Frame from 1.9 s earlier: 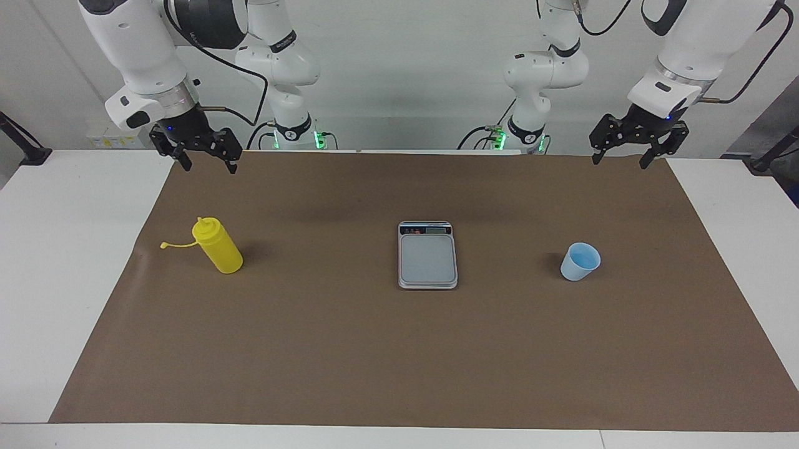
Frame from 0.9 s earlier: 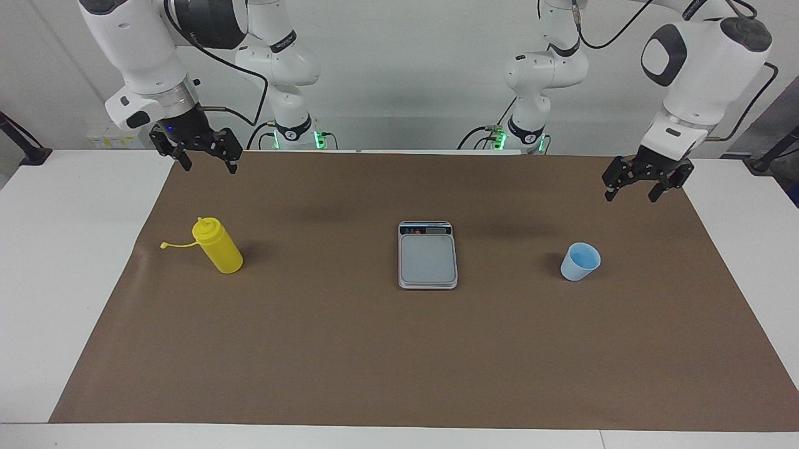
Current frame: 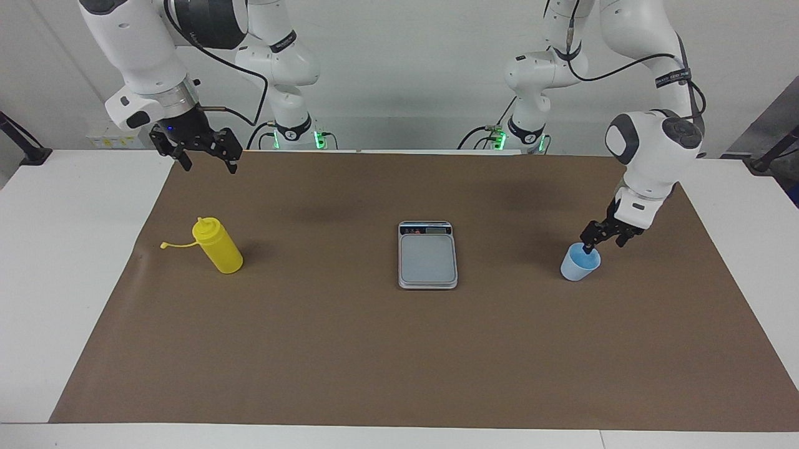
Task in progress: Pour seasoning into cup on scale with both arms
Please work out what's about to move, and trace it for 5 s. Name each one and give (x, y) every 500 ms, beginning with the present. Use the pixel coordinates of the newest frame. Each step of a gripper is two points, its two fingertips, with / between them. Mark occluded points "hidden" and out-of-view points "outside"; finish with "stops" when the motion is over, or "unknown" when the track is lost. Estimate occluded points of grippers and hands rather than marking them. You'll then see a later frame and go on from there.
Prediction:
blue cup: (581, 262) (579, 262) (581, 261) (557, 249) (507, 237) (446, 238) (429, 249) stops
robot's left gripper: (590, 251)/(620, 244) (582, 261)/(607, 254) (593, 259)/(594, 259) (591, 252)/(592, 252) (518, 238)/(519, 238) (450, 239)/(451, 239) (443, 254)/(444, 253) (441, 253)/(442, 253) (437, 253)/(458, 252) (508, 224)/(548, 225) (573, 201)/(615, 205)
robot's right gripper: (190, 167)/(232, 170) (190, 167)/(232, 170) (190, 167)/(232, 170) (190, 167)/(232, 170) (190, 167)/(232, 170) (190, 167)/(232, 170) (190, 167)/(232, 170) (190, 167)/(232, 170) (190, 167)/(232, 170) (184, 164)/(225, 167) (168, 163)/(207, 169)

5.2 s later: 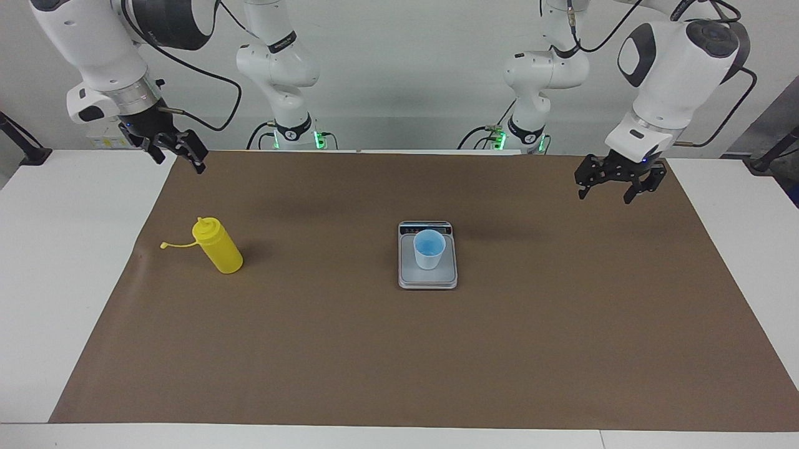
robot's left gripper: (585, 195)/(628, 198) (607, 167)/(651, 170) (603, 166)/(647, 168) stops
robot's right gripper: (162, 161)/(200, 170) (145, 162)/(170, 180) (111, 195)/(125, 218) (123, 235)/(128, 263) (150, 246)/(146, 277) (175, 238)/(172, 269) (194, 228)/(192, 259) (207, 228)/(203, 259) (214, 227)/(210, 257) (217, 226)/(211, 257) (219, 234)/(210, 264)

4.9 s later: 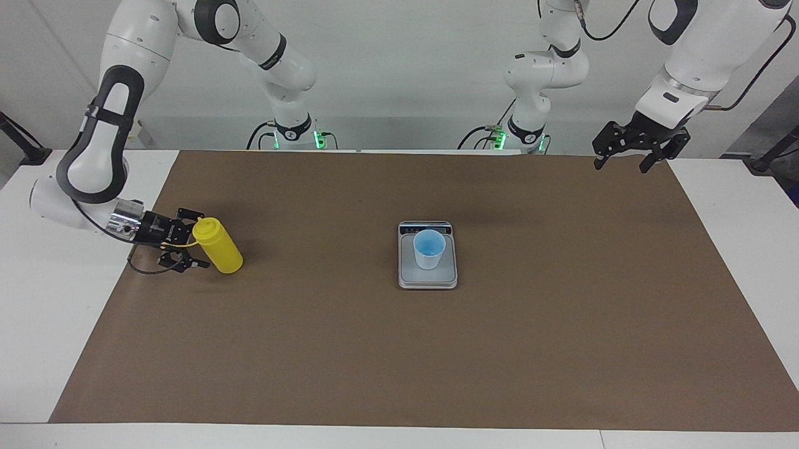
yellow squeeze bottle: (217, 246) (220, 246) (223, 241) (268, 243) (338, 249) (376, 253) (377, 263) (380, 273) (393, 283) (399, 283) (401, 284)
robot's right gripper: (218, 234)/(209, 265) (226, 237)/(220, 257) (231, 234)/(224, 251) (270, 238)/(266, 256) (340, 241)/(339, 257) (372, 249)/(379, 260) (372, 258)/(383, 268) (364, 269)/(380, 278) (386, 281)/(402, 288) stops

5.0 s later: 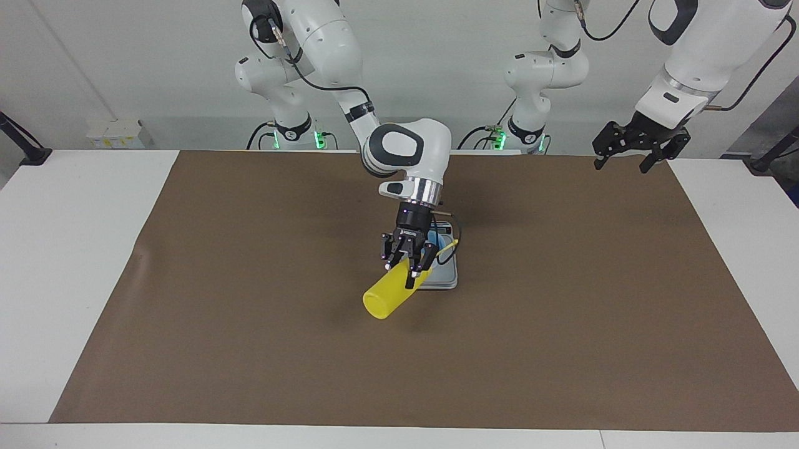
yellow squeeze bottle: (401, 284) (396, 276) (374, 263) (348, 260) (321, 263) (294, 253) (259, 238) (245, 237) (225, 245) (217, 253) (215, 257)
robot's right gripper: (391, 283)/(408, 288) (392, 273)/(408, 279) (368, 260)/(378, 270) (350, 256)/(349, 269) (328, 259)/(322, 275) (300, 248)/(294, 265) (264, 232)/(259, 249) (250, 231)/(248, 247) (228, 241)/(226, 257) (221, 245)/(219, 260) (212, 242)/(207, 270)

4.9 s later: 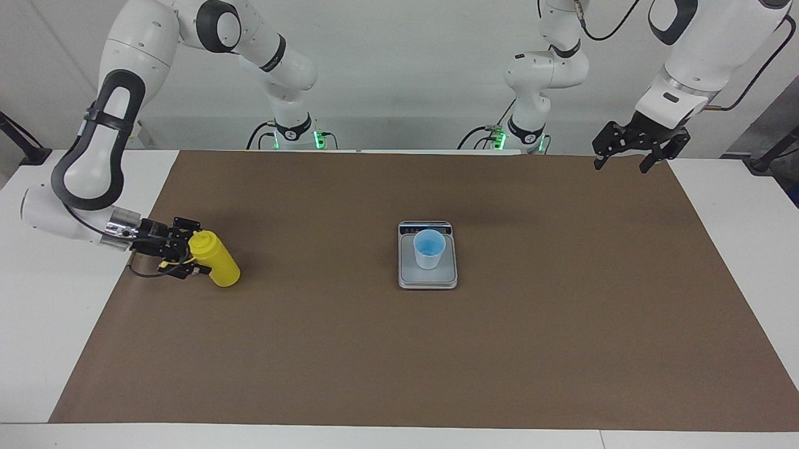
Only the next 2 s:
robot's right gripper: (216, 242)/(211, 270) (183, 231)/(188, 255) (158, 240)/(171, 256) (156, 242)/(188, 252) (179, 207)/(219, 212)

